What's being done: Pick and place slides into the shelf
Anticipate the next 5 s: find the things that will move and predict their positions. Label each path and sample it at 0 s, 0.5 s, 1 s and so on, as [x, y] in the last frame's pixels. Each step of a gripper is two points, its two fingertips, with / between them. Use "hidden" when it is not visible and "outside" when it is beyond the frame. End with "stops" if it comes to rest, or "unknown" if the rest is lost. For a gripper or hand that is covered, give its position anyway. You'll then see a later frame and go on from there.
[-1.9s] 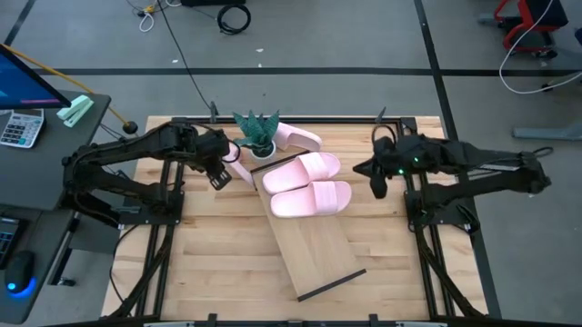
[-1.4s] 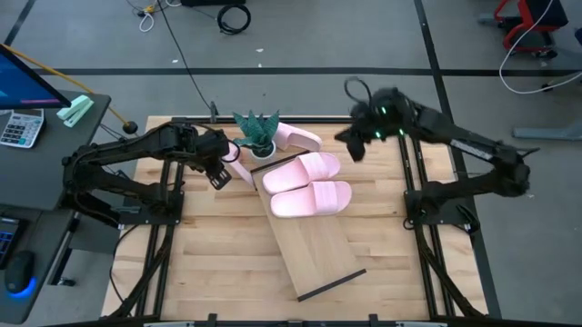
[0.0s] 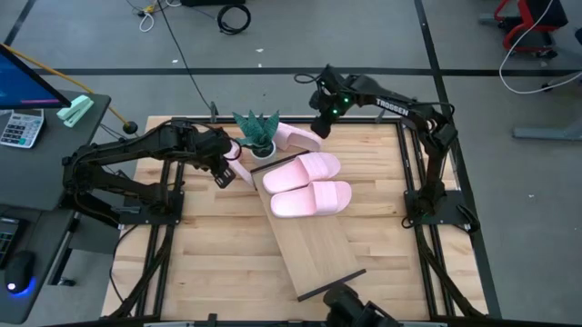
robot's right gripper: [312, 130]/[315, 126] [310, 138]/[313, 132] [316, 142]/[318, 136] [316, 145]/[318, 138] [309, 143]/[313, 135] [307, 146]/[312, 138] [306, 145]/[311, 138] [302, 143]/[308, 138] [302, 139]/[309, 133] [306, 138]/[313, 132] [307, 138]/[314, 133]

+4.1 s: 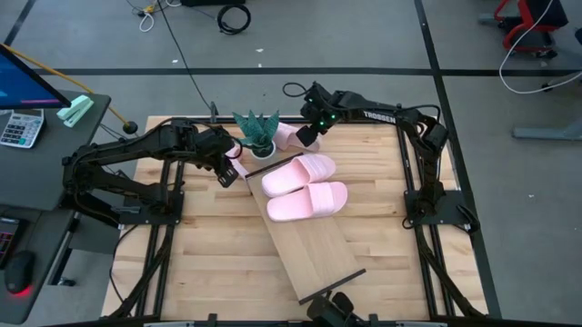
pink slide sandal: [295, 138] [294, 138] [294, 137] [297, 128] [303, 106] [309, 84] [314, 116] [320, 160] [323, 194] [323, 211] [318, 227]
robot's left gripper: [228, 161]/[232, 166] [229, 162]/[232, 167] [229, 162]/[232, 167] [229, 163]/[233, 168] [229, 163]/[232, 167] [229, 163]/[232, 167] [228, 164]/[231, 168] [233, 162]/[235, 166] [247, 165]/[248, 168] [274, 170]/[275, 173] [269, 179]/[269, 182]
robot's right gripper: [303, 138]/[310, 133] [306, 138]/[313, 132] [307, 139]/[315, 134] [311, 142]/[315, 139] [314, 129]/[316, 127] [328, 105]/[331, 104] [349, 128]/[351, 126] [353, 166]/[354, 164] [364, 206]/[364, 203] [368, 208]/[367, 204] [351, 218]/[351, 215]

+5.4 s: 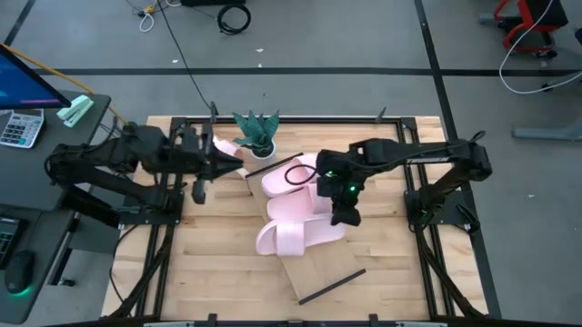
robot's left gripper: [244, 162]/[244, 165] [239, 161]/[239, 164] [239, 161]/[239, 164] [239, 162]/[239, 165] [239, 163]/[239, 166] [239, 163]/[239, 166] [239, 163]/[239, 166] [239, 163]/[239, 167] [239, 164]/[239, 168] [223, 161]/[225, 164] [209, 142]/[212, 144]
robot's right gripper: [332, 225]/[332, 222] [329, 223]/[329, 220] [333, 231]/[332, 228] [333, 232]/[332, 227] [332, 231]/[331, 224] [333, 234]/[331, 223] [332, 231]/[329, 218] [331, 228]/[327, 215] [328, 220]/[324, 204] [314, 187]/[314, 172] [306, 165]/[309, 151]

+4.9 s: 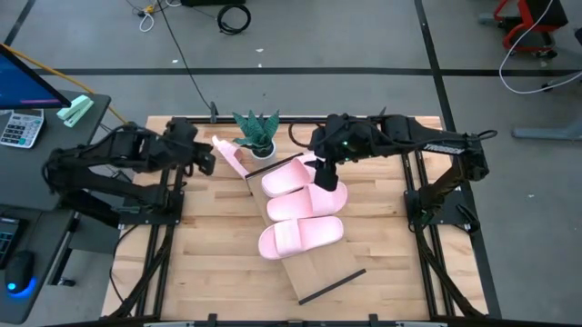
pink slide sandal: [233, 158] [233, 158] [233, 158] [233, 158] [232, 158] [232, 157] [229, 153] [224, 147] [219, 141] [211, 122] [203, 100]
robot's left gripper: [210, 145]/[213, 147] [206, 130]/[211, 130] [201, 129]/[209, 126] [208, 135]/[218, 129] [205, 139]/[217, 133] [210, 142]/[221, 136] [210, 143]/[222, 138] [215, 141]/[219, 139] [202, 126]/[205, 126] [190, 94]/[192, 93] [174, 86]/[175, 84]
robot's right gripper: [305, 164]/[309, 150] [308, 168]/[311, 154] [308, 181]/[310, 166] [308, 183]/[310, 169] [308, 183]/[310, 169] [308, 183]/[310, 169] [308, 182]/[310, 169] [308, 181]/[310, 168] [308, 180]/[310, 170] [308, 180]/[310, 170] [314, 177]/[317, 168]

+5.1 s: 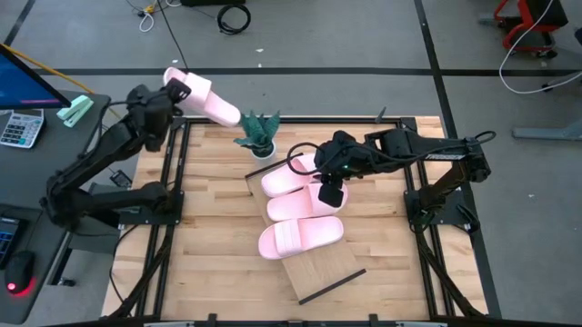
pink slide sandal: [202, 97] [226, 112] [262, 151] [277, 192] [283, 192] [285, 186] [285, 184] [285, 182] [293, 181] [318, 186] [333, 201]
robot's left gripper: [171, 85]/[173, 83] [189, 99]/[191, 97] [232, 135]/[234, 134] [246, 174]/[247, 174] [251, 170]/[252, 170] [251, 167]/[251, 166] [250, 166]/[250, 165] [250, 165]/[250, 164] [249, 167]/[251, 164] [242, 184]/[245, 187] [251, 214]/[257, 228]
robot's right gripper: [314, 177]/[317, 168] [321, 188]/[323, 178] [328, 203]/[328, 193] [344, 229]/[345, 222] [336, 256]/[334, 248] [327, 227]/[322, 214] [325, 221]/[318, 207] [323, 212]/[317, 201] [321, 207]/[319, 203] [353, 205]/[352, 199] [369, 209]/[368, 203]

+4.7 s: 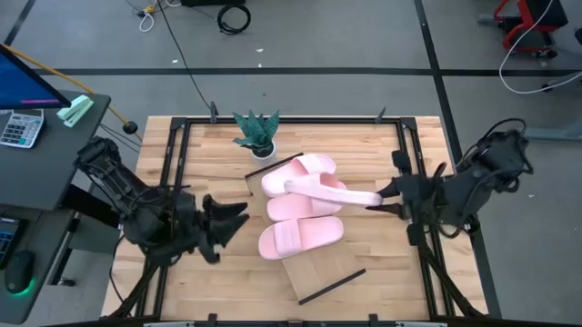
pink slide sandal: [332, 191] [335, 211] [337, 231] [338, 247] [331, 247] [333, 227] [329, 214] [326, 212] [326, 218] [327, 220] [328, 214]
robot's left gripper: [247, 206]/[249, 216] [258, 214]/[264, 226] [258, 231]/[256, 241] [269, 238]/[269, 235] [276, 242]/[276, 238] [269, 220]/[271, 233] [267, 200]/[271, 207] [263, 210]/[268, 222] [265, 202]/[274, 224] [271, 207]/[276, 221] [276, 216]/[278, 223]
robot's right gripper: [366, 208]/[365, 202] [371, 220]/[369, 214] [395, 253]/[391, 248] [390, 245]/[387, 241] [373, 242]/[370, 239] [381, 230]/[378, 225] [379, 223]/[376, 217] [372, 218]/[369, 212] stops

